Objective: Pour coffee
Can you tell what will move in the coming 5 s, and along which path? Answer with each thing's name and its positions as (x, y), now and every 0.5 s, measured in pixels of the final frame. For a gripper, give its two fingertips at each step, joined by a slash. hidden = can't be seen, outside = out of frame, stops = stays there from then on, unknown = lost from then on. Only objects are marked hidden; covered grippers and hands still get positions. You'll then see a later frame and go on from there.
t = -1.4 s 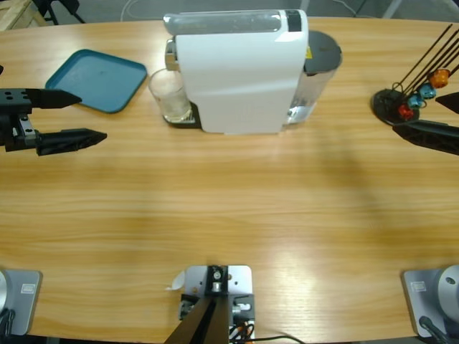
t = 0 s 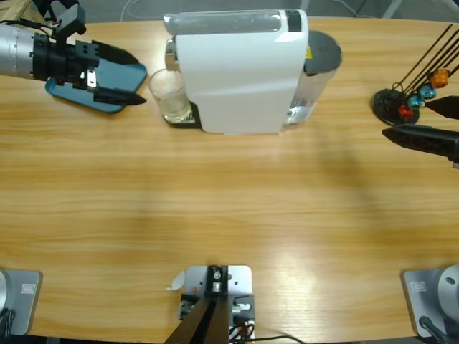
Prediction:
clear glass cup: (171, 95) (171, 95) (171, 95) (169, 92) (165, 89) (132, 71) (86, 48) (89, 56) (89, 60) stops
robot's left gripper: (125, 59)/(130, 98) (143, 66)/(146, 104) (153, 70)/(158, 106) (160, 68)/(165, 98) (163, 82)/(163, 82) (137, 68)/(137, 68) (69, 38)/(69, 38) (82, 49)/(82, 49) (65, 53)/(98, 61) (27, 7)/(68, 15) (29, 67)/(61, 91)
robot's right gripper: (403, 134)/(444, 108) (398, 136)/(439, 110) (398, 136)/(439, 110) (398, 136)/(439, 110) (398, 136)/(439, 110) (398, 136)/(439, 110) (395, 137)/(436, 111) (390, 139)/(430, 113) (390, 139)/(430, 113) (390, 139)/(431, 113) (398, 135)/(440, 109)

